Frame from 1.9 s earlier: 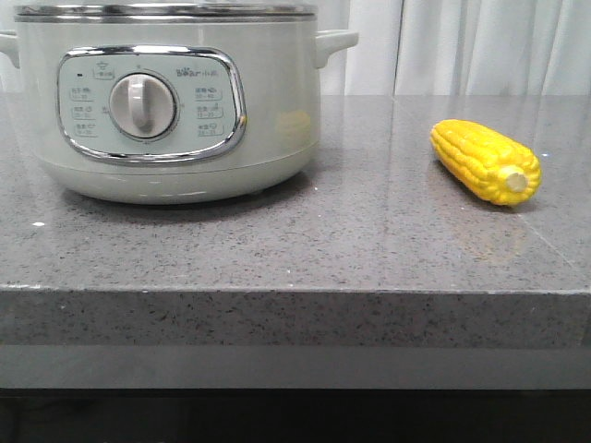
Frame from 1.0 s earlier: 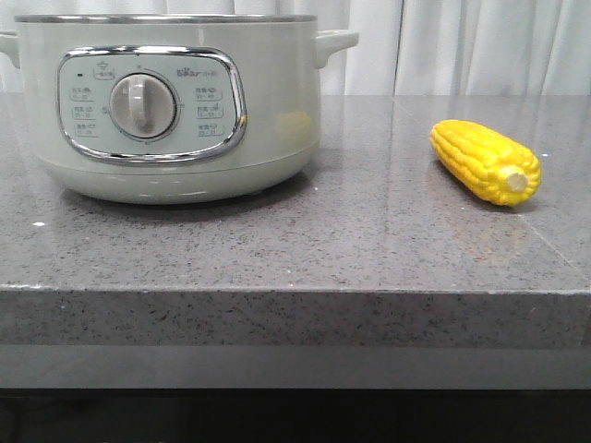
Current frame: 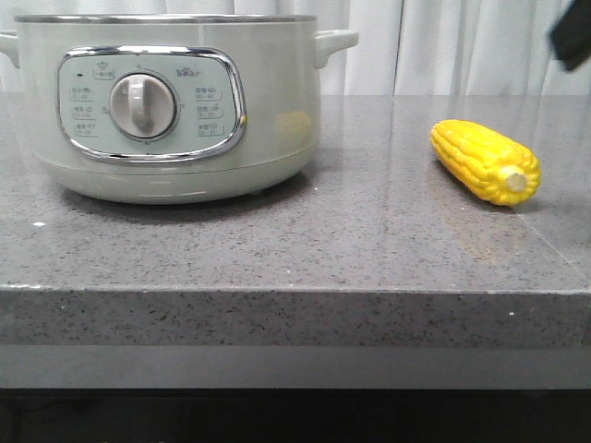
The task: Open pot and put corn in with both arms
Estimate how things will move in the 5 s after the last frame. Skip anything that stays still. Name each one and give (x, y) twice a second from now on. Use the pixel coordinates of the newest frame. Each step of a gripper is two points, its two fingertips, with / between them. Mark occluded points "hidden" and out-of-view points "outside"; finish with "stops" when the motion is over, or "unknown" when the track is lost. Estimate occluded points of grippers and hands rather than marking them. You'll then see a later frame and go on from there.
yellow corn cob: (483, 162) (487, 162) (483, 124) hidden hidden hidden hidden hidden hidden hidden hidden
robot's right gripper: (584, 44)/outside (460, 134)/(513, 141) (459, 99)/(497, 105) outside (195, 19)/(243, 27) outside outside outside outside outside outside

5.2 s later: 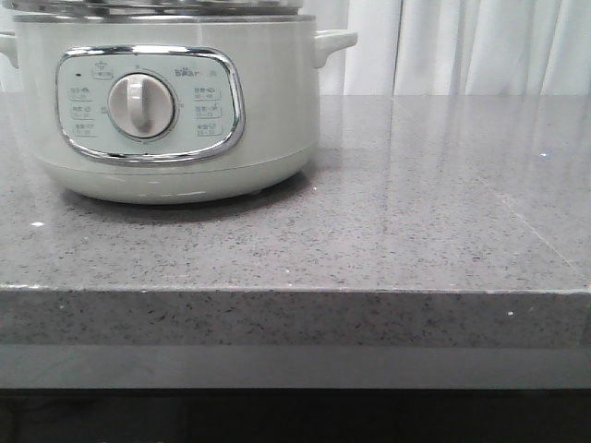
glass pot lid with steel rim: (152, 2) (157, 4) (162, 5) stops

